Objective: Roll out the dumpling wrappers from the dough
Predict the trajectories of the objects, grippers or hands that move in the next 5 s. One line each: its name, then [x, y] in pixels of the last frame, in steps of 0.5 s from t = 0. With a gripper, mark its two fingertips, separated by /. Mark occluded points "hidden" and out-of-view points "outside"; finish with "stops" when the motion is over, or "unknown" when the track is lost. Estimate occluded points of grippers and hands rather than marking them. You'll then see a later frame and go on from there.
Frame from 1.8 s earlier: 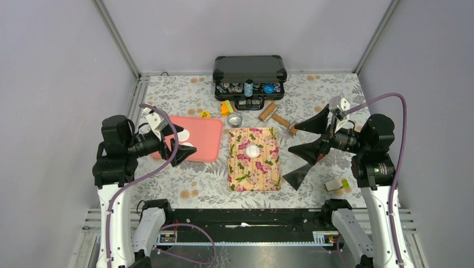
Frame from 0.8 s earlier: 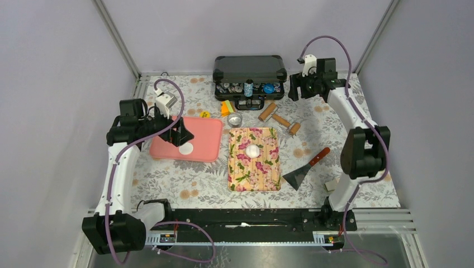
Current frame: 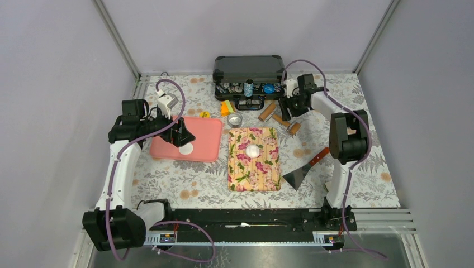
wooden double-ended roller: [279, 119] [281, 118] [283, 118] [291, 115] [287, 123] [269, 153] [269, 163] [268, 168] [266, 165] [257, 148] [242, 127]
robot's left gripper: [181, 127]/[195, 137] [181, 127]/[195, 137] [182, 127]/[196, 137] [181, 125]/[196, 134] [207, 93]/[220, 109] [252, 106]/[259, 121] [268, 138]/[272, 151] [262, 154]/[265, 163] [263, 161]/[264, 162] [251, 144]/[251, 144] [228, 122]/[228, 123]
robot's right gripper: [283, 120]/[293, 115] [282, 124]/[290, 120] [285, 123]/[287, 121] [296, 124]/[299, 122] [293, 118]/[296, 114] [280, 157]/[279, 152] [281, 165]/[280, 160] [281, 163]/[280, 158] [281, 161]/[279, 156] [270, 155]/[272, 129] [267, 115]/[280, 90]

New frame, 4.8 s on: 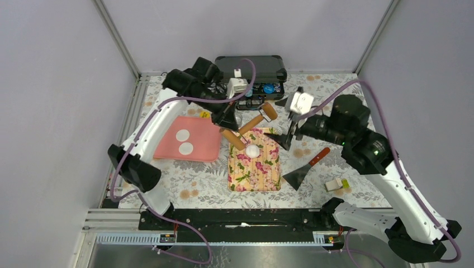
wooden double-ended roller: [248, 127] [235, 128] [244, 128] [249, 126] [251, 125] [251, 127] [255, 129] stops
robot's left gripper: [238, 129]/[238, 129] [224, 131]/[224, 132] [235, 132]/[234, 133] [241, 130]/[241, 130] [241, 131]/[241, 131] [241, 131]/[241, 133] [217, 111]/[230, 120] [217, 135]/[232, 139] [226, 140]/[235, 141] [231, 139]/[232, 139] [230, 133]/[230, 133]
robot's right gripper: [264, 132]/[274, 104] [267, 116]/[275, 96] [258, 141]/[253, 122] [246, 139]/[244, 125] [246, 131]/[246, 120] [246, 128]/[246, 125] [250, 125]/[252, 121] [251, 133]/[254, 130] stops

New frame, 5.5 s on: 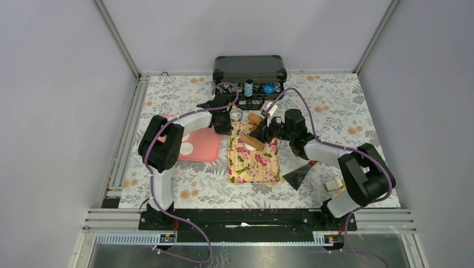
wooden double-ended roller: [253, 132] [253, 131] [253, 131] [253, 132] [252, 133] [251, 135] [251, 136] [249, 144] [246, 132] [253, 135] [253, 135]
robot's right gripper: [250, 133]/[252, 129] [251, 133]/[253, 129] [250, 133]/[252, 130] [250, 134]/[252, 132] [249, 135]/[251, 133] [248, 137]/[250, 134] [247, 138]/[249, 135] [245, 148]/[247, 145] [242, 137]/[244, 134] [250, 136]/[253, 133] [250, 138]/[253, 134]

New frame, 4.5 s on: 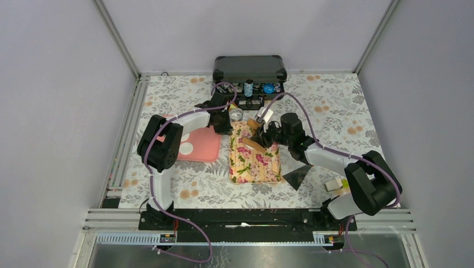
wooden double-ended roller: [254, 136] [253, 135] [255, 133] [262, 129] [275, 123] [279, 122] [270, 114] [268, 113] [266, 121] [261, 128] [264, 120]
white dough piece: [253, 142] [254, 141] [255, 140] [258, 138] [264, 133] stops
robot's right gripper: [251, 137]/[253, 133] [251, 138]/[253, 134] [254, 133]/[257, 130] [261, 128]/[265, 126] [274, 122]/[278, 123] [277, 122]/[279, 123] [263, 123]/[266, 123] [265, 114]/[267, 111] [264, 124]/[266, 121] [258, 129]/[260, 126] [258, 129]/[260, 126]

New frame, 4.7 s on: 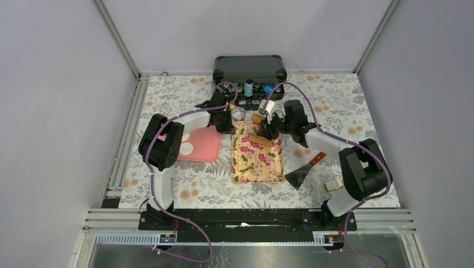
wooden double-ended roller: [260, 130] [267, 111] [274, 118] [276, 115] [273, 106] [264, 120] [262, 122] [261, 123] [258, 127] [258, 128] [266, 121]
robot's right gripper: [257, 133]/[259, 129] [264, 111]/[268, 109] [276, 118]/[280, 117] [273, 122]/[277, 121] [270, 107]/[275, 107] [263, 121]/[267, 120] [261, 123]/[265, 122] [258, 124]/[262, 124] [255, 129]/[258, 128] [253, 134]/[257, 133] [265, 115]/[267, 113]

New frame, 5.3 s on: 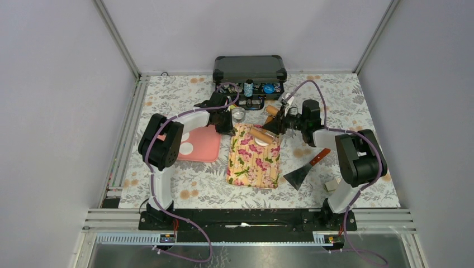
wooden double-ended roller: [267, 124] [263, 127] [259, 135] [257, 131] [258, 127] [258, 131] [258, 137] [269, 117] [280, 127] [273, 136] [264, 141]
robot's right gripper: [263, 126]/[264, 123] [259, 129]/[261, 126] [256, 134]/[258, 131] [254, 135]/[256, 133] [266, 120]/[270, 119] [260, 129]/[263, 128] [254, 137]/[257, 135] [266, 117]/[270, 115] [280, 128]/[284, 127] [272, 137]/[276, 135] [260, 138]/[263, 136]

